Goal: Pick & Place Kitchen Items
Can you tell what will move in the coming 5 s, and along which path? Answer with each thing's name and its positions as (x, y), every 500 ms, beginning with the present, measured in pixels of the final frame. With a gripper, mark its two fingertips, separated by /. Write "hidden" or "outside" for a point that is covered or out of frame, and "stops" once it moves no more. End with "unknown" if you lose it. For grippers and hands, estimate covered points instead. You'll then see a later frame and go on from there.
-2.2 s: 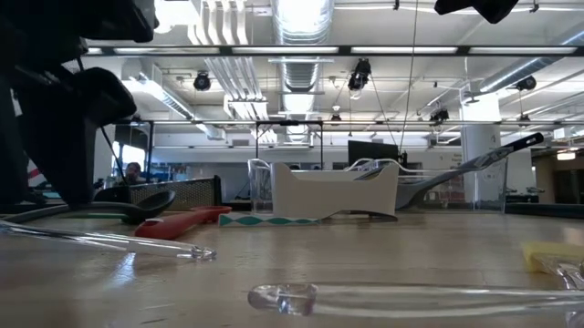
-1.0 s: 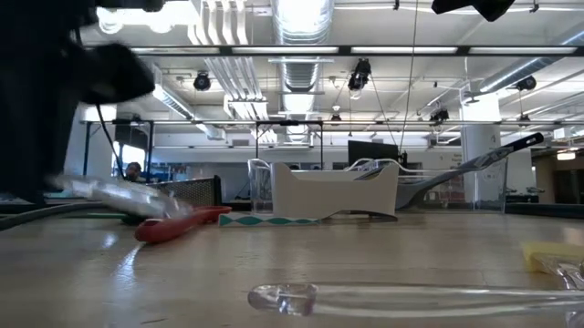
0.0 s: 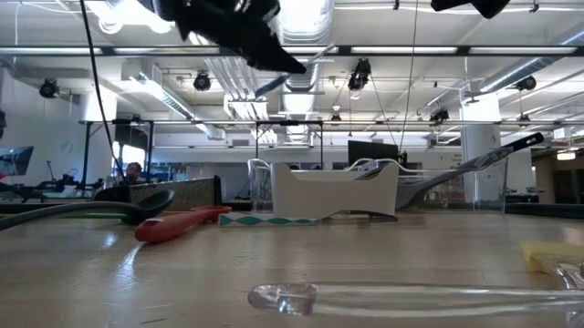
blue spatula with clear handle: (291, 74) (299, 134) hidden hidden hidden hidden hidden hidden hidden hidden hidden
robot's left gripper: (305, 71)/(305, 71) (316, 132)/(316, 132) (315, 169)/(315, 170) (308, 183)/(308, 184) (313, 165)/(312, 165) (314, 185)/(313, 186) (313, 196)/(312, 196) (310, 198)/(309, 199) (301, 119)/(301, 120) outside outside
robot's right gripper: (435, 8)/(435, 8) (432, 7)/(432, 8) (430, 4)/(430, 4) (423, 5)/(423, 5) (421, 7)/(421, 7) (421, 8)/(421, 8) (421, 8)/(421, 8) (422, 8)/(422, 8) (422, 6)/(422, 6) outside outside

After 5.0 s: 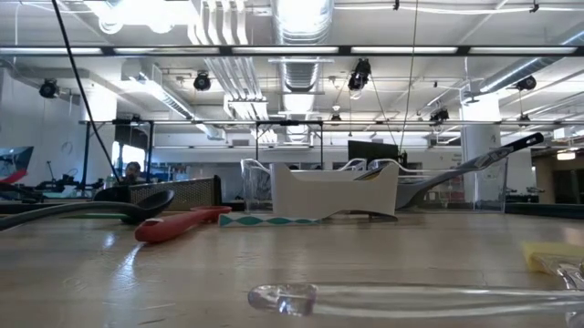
knife with teal patterned handle: (308, 219) (308, 219) (308, 219) (308, 219) (308, 219) (311, 219) (310, 175) (313, 71) hidden hidden hidden
robot's left gripper: outside (221, 67)/(215, 59) (247, 142)/(245, 138) (244, 180)/(244, 179) (239, 213)/(240, 217) (238, 230)/(238, 232) (230, 199)/(229, 199) (257, 66)/(257, 65) (288, 2)/outside outside outside

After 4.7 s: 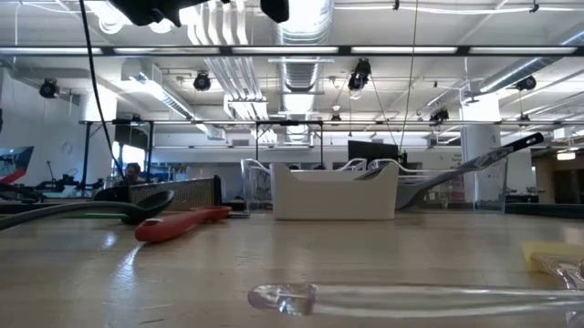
knife with teal patterned handle: hidden hidden hidden hidden hidden hidden (356, 83) (348, 101) (343, 121) (350, 124) (356, 134)
robot's left gripper: outside outside outside outside outside outside outside outside outside outside (284, 9)/outside
robot's right gripper: outside outside outside outside outside outside (368, 68)/(368, 69) (386, 114)/(386, 115) (375, 123)/(376, 124) (382, 128)/(382, 128) (389, 131)/(389, 132)

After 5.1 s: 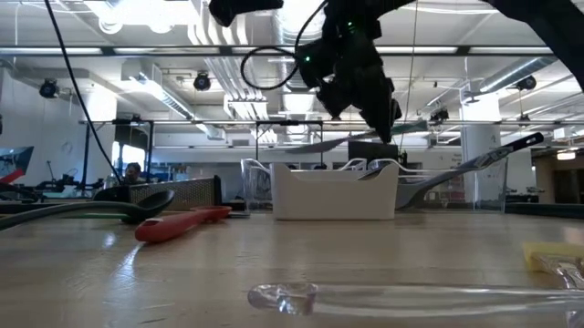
knife with teal patterned handle: (357, 138) (356, 159) (353, 176) (347, 178) (349, 170) hidden hidden hidden hidden hidden hidden
robot's left gripper: (282, 3)/outside outside outside outside outside outside outside (200, 6)/outside (162, 47)/(157, 25) (124, 84)/(122, 69) (108, 116)/(107, 105)
robot's right gripper: (387, 139)/(388, 140) (381, 162)/(381, 163) (382, 171)/(383, 172) (378, 169)/(380, 171) (376, 151)/(378, 153) (371, 125)/(374, 129) (383, 71)/(384, 74) (400, 29)/(401, 31) (410, 13)/(410, 15) outside/(415, 1) outside

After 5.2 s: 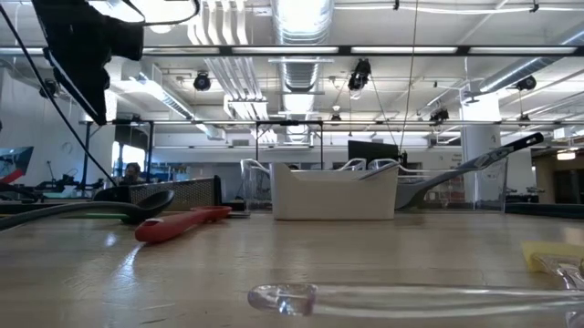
red slotted spoon: (182, 223) (182, 223) (182, 223) (182, 223) (182, 223) (182, 223) (186, 223) (214, 218) (270, 158) (308, 94) (299, 89)
robot's left gripper: (101, 123)/(101, 113) (117, 123)/(115, 110) (156, 128)/(142, 122) (216, 152)/(183, 163) (231, 169)/(194, 182) (222, 185)/(186, 196) (219, 222)/(188, 229) (222, 219)/(215, 221) (255, 181)/(249, 183) (289, 111)/(286, 111) (293, 100)/(292, 95)
robot's right gripper: outside outside (470, 14)/(471, 16) (468, 20)/(469, 22) (468, 20)/(468, 22) (465, 20)/(466, 22) (464, 21)/(465, 23) (459, 22)/(460, 24) (458, 22)/(459, 24) (461, 22)/(461, 24) outside

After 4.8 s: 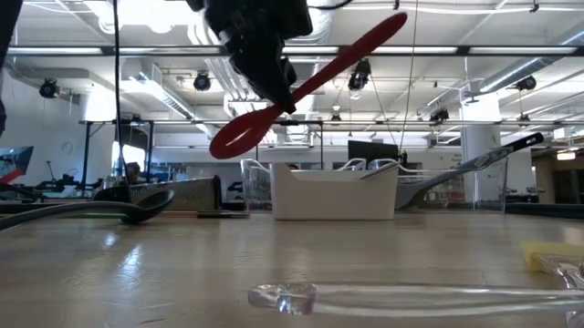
red slotted spoon: (304, 89) (292, 88) (289, 83) (291, 77) (311, 63) (331, 49) (356, 59) (383, 85) (411, 111) (443, 142) (436, 149)
robot's left gripper: (290, 109)/(289, 107) (291, 96)/(291, 91) (289, 92)/(290, 86) (288, 83)/(288, 76) (287, 80)/(287, 74) (295, 93)/(293, 65) (303, 63)/(305, 58) (279, 9)/(286, 5) outside outside outside
robot's right gripper: outside outside (375, 28)/(365, 29) (376, 56)/(369, 58) (380, 63)/(377, 63) (398, 46)/(396, 47) (472, 75)/(469, 76) (467, 81)/(467, 81) (475, 109)/(475, 109) (506, 129)/(505, 128) (502, 149)/(501, 148)

